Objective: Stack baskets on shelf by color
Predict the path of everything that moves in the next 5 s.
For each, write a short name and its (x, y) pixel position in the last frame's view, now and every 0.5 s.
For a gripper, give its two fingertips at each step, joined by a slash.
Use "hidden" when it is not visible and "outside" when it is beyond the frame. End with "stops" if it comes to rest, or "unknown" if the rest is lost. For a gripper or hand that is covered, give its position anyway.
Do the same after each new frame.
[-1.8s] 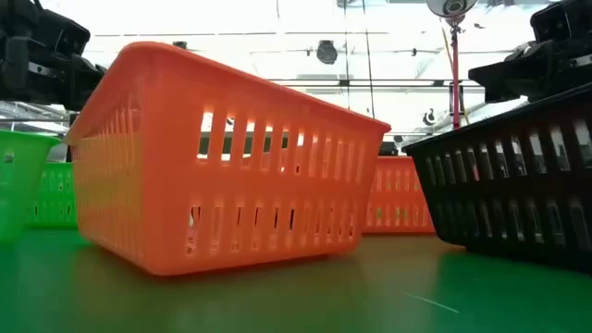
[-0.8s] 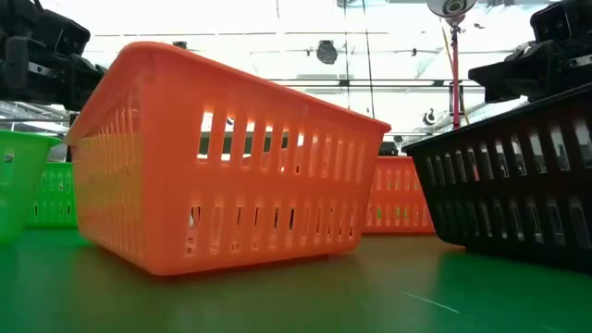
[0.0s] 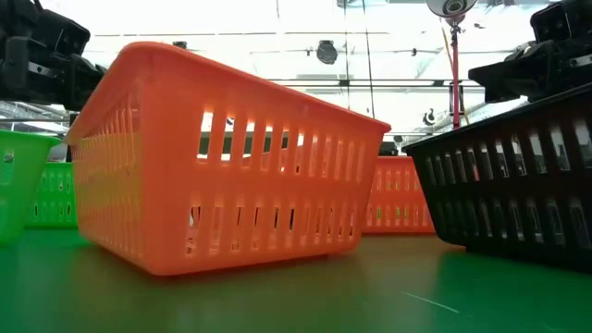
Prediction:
robot's left gripper: (145, 89)/(143, 89) (145, 89)/(143, 89) (145, 89)/(143, 89) (145, 89)/(143, 89) (145, 87)/(143, 86) (146, 84)/(144, 83) (146, 73)/(145, 73) outside outside outside outside
robot's right gripper: (473, 84)/(473, 84) (473, 84)/(473, 84) (473, 84)/(473, 84) (473, 83)/(473, 83) (473, 84)/(473, 84) (473, 84)/(473, 84) (473, 83)/(473, 83) (472, 82)/(472, 82) (471, 81)/(471, 81) (461, 57)/(461, 57) outside

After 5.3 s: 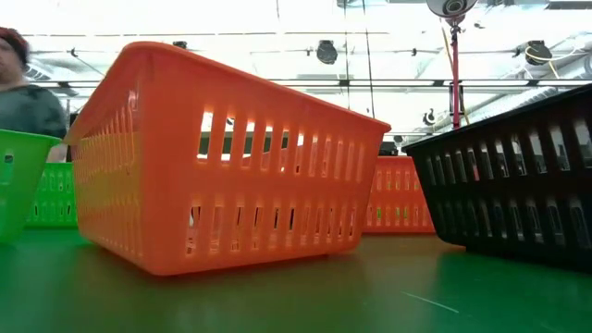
green plastic basket: (104, 195) (104, 195) (104, 195) (104, 195) (104, 195) (101, 195) (99, 187) (98, 174) (131, 73) (165, 56) (175, 70)
robot's left gripper: outside (146, 11)/(137, 5) (70, 87)/(51, 83) (16, 140)/outside (26, 163)/outside (10, 170)/outside outside (16, 162)/(11, 162) (77, 44)/(74, 44) (141, 21)/(140, 21) (159, 55)/(158, 55)
robot's right gripper: outside outside (394, 24)/(394, 24) (396, 27)/(396, 27) (394, 22)/(394, 22) (389, 12)/(389, 12) (389, 12)/(389, 12) (385, 21)/(385, 21) stops

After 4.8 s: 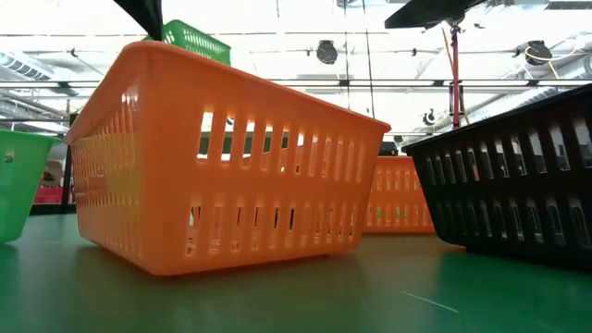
green plastic basket: (185, 60) (161, 85) hidden hidden hidden hidden hidden hidden hidden hidden hidden
robot's left gripper: (161, 44)/(161, 44) (151, 63)/(150, 63) (144, 70)/(144, 70) (136, 91)/(135, 92) (126, 110)/(123, 111) (128, 110)/(125, 111) (138, 100)/(127, 106) (157, 74)/(156, 77) (222, 28)/(224, 24) (243, 24)/(245, 19) (243, 25)/(245, 19)
robot's right gripper: (385, 21)/(385, 21) (385, 22)/(385, 22) (385, 22)/(385, 22) (385, 22)/(385, 22) (385, 21)/(385, 21) (385, 21)/(385, 21) (385, 20)/(385, 20) (401, 7)/(397, 16) outside/(528, 15) outside outside

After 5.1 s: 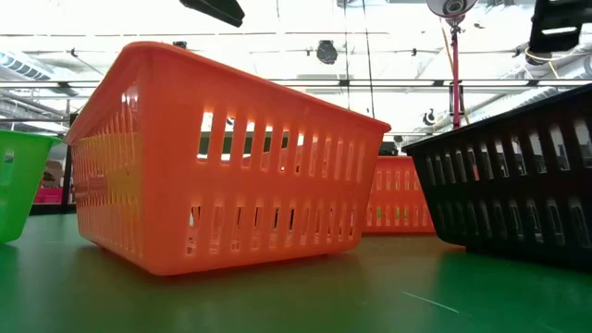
black plastic basket: (529, 179) (538, 111) (519, 152) (508, 125) (448, 72) (351, 30) (340, 55) (337, 63) (336, 62) (334, 60) (314, 57)
robot's left gripper: (243, 25)/(245, 19) (243, 25)/(245, 19) (243, 25)/(245, 19) (244, 24)/(246, 18) (234, 15)/(235, 10) outside outside (322, 9)/(327, 15) (317, 35)/(318, 39) (319, 43)/(318, 49) (312, 32)/(312, 33)
robot's right gripper: outside outside outside outside outside outside (348, 57)/(348, 57) (344, 57)/(344, 57) (340, 52)/(340, 52) (336, 47)/(335, 47) (334, 21)/(333, 23)

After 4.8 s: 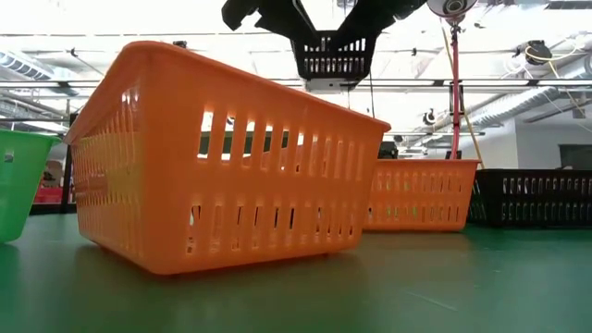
black plastic basket: (333, 59) (286, 55) (239, 51) (196, 67) (174, 98) (174, 105) stops
robot's left gripper: (319, 45)/(319, 45) (271, 4)/(271, 4) (202, 11)/(201, 11) (197, 57)/(196, 57) (187, 98)/(187, 98) (187, 109)/(186, 110) (182, 115)/(180, 117) (182, 115)/(180, 117) (186, 112)/(184, 113) (190, 67)/(189, 66) (213, 52)/(213, 51)
robot's right gripper: (335, 43)/(334, 44) outside outside outside outside outside outside outside outside outside (436, 19)/(412, 28)

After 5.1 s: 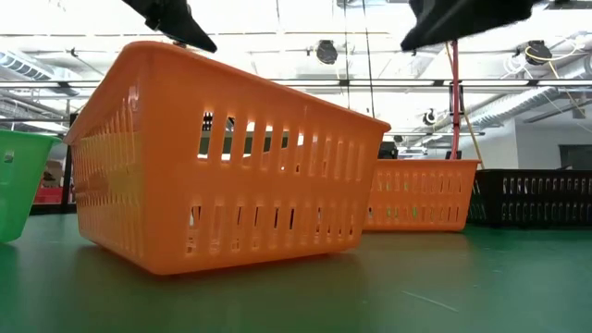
orange plastic basket: (401, 194) (401, 194) (408, 194) (394, 173) (364, 104) (297, 52) (258, 35) (262, 56) hidden hidden hidden
robot's left gripper: (218, 50)/(218, 49) (223, 43)/(222, 41) (223, 41)/(222, 39) (223, 41)/(222, 39) (220, 37)/(219, 35) (190, 12)/(189, 9) (188, 25)/(187, 23) stops
robot's right gripper: (432, 41)/(410, 48) (475, 127)/(451, 127) (479, 168)/(454, 164) (471, 171)/(468, 170) (398, 30)/(397, 30) outside (250, 7)/(251, 7) (256, 61)/(257, 61) (260, 100)/(260, 100) (262, 104)/(262, 104) (262, 120)/(263, 119)

